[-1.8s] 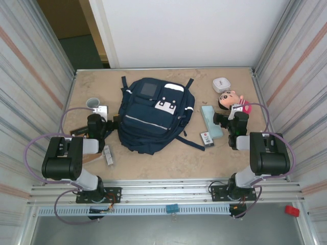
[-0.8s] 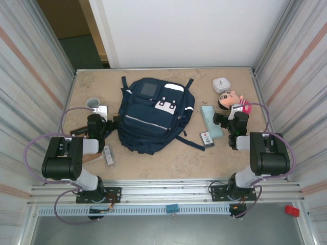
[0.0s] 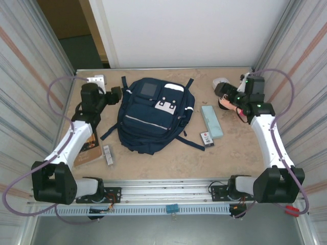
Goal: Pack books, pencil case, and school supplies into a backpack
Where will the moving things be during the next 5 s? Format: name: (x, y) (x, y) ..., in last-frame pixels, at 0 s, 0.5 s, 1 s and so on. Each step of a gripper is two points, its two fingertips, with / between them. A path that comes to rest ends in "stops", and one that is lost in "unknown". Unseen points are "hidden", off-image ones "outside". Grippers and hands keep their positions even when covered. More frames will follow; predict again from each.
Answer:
navy backpack: (155, 115) (156, 115) (155, 119) (155, 124) (156, 125) (156, 125) (155, 124) (152, 122) (148, 121) (147, 120) (148, 118)
robot's left gripper: (102, 89)/(117, 88) (122, 122)/(130, 118) (130, 132)/(133, 130) (131, 142)/(140, 141) (147, 118)/(156, 125) (162, 134)/(161, 148) (162, 135)/(161, 141) (152, 119)/(152, 119) (143, 113)/(143, 114) (141, 110)/(142, 111) (142, 107)/(142, 107)
robot's right gripper: (219, 87)/(235, 95) (173, 127)/(184, 133) (164, 133)/(173, 138) (175, 130)/(185, 135) (190, 131)/(200, 133) (192, 133)/(203, 134) (190, 134)/(203, 134) (185, 137)/(201, 131) (184, 129)/(194, 124) (181, 120)/(186, 116) (182, 119)/(183, 118)

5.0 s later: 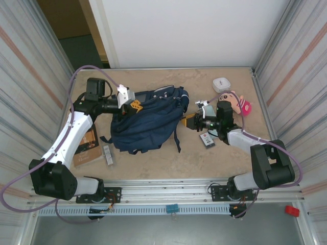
navy backpack: (148, 118) (149, 119) (149, 119) (149, 119) (149, 119) (149, 118) (150, 117) (152, 117) (154, 116) (155, 117) (155, 119)
robot's left gripper: (142, 107)/(142, 107) (142, 107)/(142, 107) (143, 107)/(143, 108) (143, 108)/(143, 108) (142, 106)/(142, 106) (143, 104)/(143, 105) (145, 103)/(145, 104) (151, 106)/(152, 107) (163, 107)/(163, 107) (168, 111)/(168, 111) (165, 112)/(165, 112)
robot's right gripper: (182, 119)/(183, 118) (184, 116)/(185, 115) (182, 118)/(186, 114) (182, 114)/(183, 113) (183, 113)/(184, 113) (180, 116)/(181, 115) (182, 114)/(182, 114) (178, 125)/(178, 124) (171, 135)/(171, 135) (164, 137)/(170, 136) (174, 123)/(182, 127)

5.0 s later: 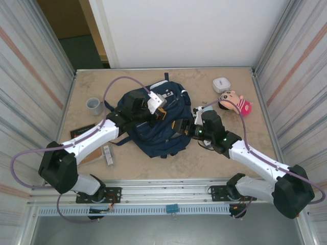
navy backpack: (155, 119) (155, 121) (153, 122) stops
robot's left gripper: (165, 112)/(165, 112) (164, 116)/(165, 116) (150, 127)/(158, 132) (150, 151)/(160, 155) (149, 147)/(156, 149) (154, 149)/(154, 149) (153, 150)/(153, 151) (153, 152)/(158, 154) (154, 150)/(155, 150) (154, 151)/(154, 151) (159, 155)/(159, 155)
robot's right gripper: (173, 123)/(182, 126) (168, 124)/(169, 125) (164, 127)/(164, 127) (161, 130)/(161, 130) (157, 130)/(157, 130) (159, 130)/(159, 130) (160, 131)/(160, 131) (158, 132)/(158, 132) (157, 131)/(158, 131) (162, 130)/(162, 130) (156, 132)/(159, 132)

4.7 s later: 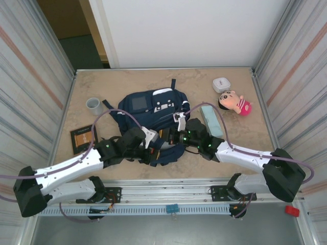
navy backpack: (153, 125) (153, 125) (155, 123) (157, 121) (161, 120) (164, 123) (169, 130) (171, 133) (165, 133) (154, 121) (151, 117)
robot's left gripper: (158, 154)/(158, 154) (158, 154)/(158, 154) (154, 149)/(154, 149) (157, 148)/(157, 148) (148, 138)/(148, 138) (147, 140)/(148, 140) (137, 132)/(137, 132) (136, 128)/(136, 128) (122, 117)/(132, 116) (120, 120)/(131, 118) (124, 121)/(134, 119)
robot's right gripper: (160, 130)/(161, 130) (158, 131)/(159, 131) (164, 124)/(169, 124) (159, 127)/(160, 127) (169, 113)/(170, 113) (171, 115)/(171, 115) (174, 115)/(174, 115) (175, 116)/(176, 116) (166, 115)/(167, 114) (152, 107)/(154, 107) (151, 129)/(161, 130)

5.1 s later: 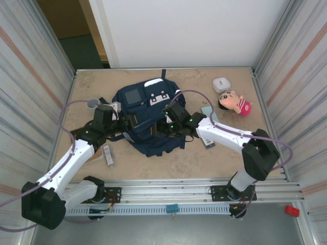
navy backpack: (151, 117) (150, 117) (154, 116) (159, 116) (165, 115) (170, 115) stops
black and orange book: (87, 145) (87, 145) (87, 145) (87, 145) (87, 145) (88, 145) (88, 145) (88, 146) (93, 144) (103, 140) (114, 136)
slim white box: (108, 155) (108, 155) (108, 155) (108, 155) (108, 155) (108, 155) (111, 154) (114, 154) (117, 153) (119, 154) (121, 155)
robot's left gripper: (124, 122)/(134, 119) (113, 127)/(122, 121) (127, 131)/(134, 126) (138, 121)/(147, 116) (87, 135)/(99, 122) (99, 146)/(112, 135) (119, 141)/(133, 132) (94, 136)/(107, 125) (89, 144)/(102, 133) (106, 138)/(120, 129) (111, 131)/(123, 122)
robot's right gripper: (154, 130)/(165, 131) (161, 124)/(173, 124) (158, 123)/(169, 124) (174, 121)/(184, 124) (152, 120)/(162, 118) (149, 124)/(160, 122) (149, 124)/(160, 121) (149, 125)/(159, 122) (148, 125)/(160, 122) (148, 125)/(160, 122) (143, 127)/(153, 125)

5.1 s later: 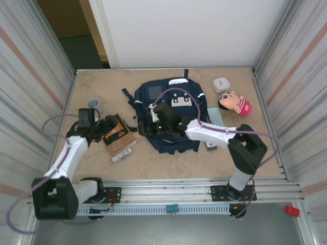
black and orange book: (116, 135) (116, 135) (116, 135) (118, 131) (116, 126) (115, 121) (132, 110) (158, 101) (166, 100) (168, 102) (172, 106)
robot's left gripper: (104, 132)/(115, 122) (103, 147)/(111, 137) (105, 150)/(113, 140) (108, 143)/(116, 133) (117, 138)/(123, 129) (114, 133)/(116, 132) (130, 120)/(131, 121) (150, 114)/(151, 115) (157, 113)/(157, 115) (157, 114)/(157, 115) (146, 109)/(153, 119)
robot's right gripper: (139, 127)/(149, 125) (129, 131)/(137, 128) (130, 132)/(133, 131) (132, 131)/(134, 130) (133, 130)/(134, 130) (134, 134)/(141, 132) (149, 122)/(158, 118) (171, 121)/(182, 114) (167, 120)/(172, 113) (172, 115)/(173, 111) (182, 120)/(183, 118)

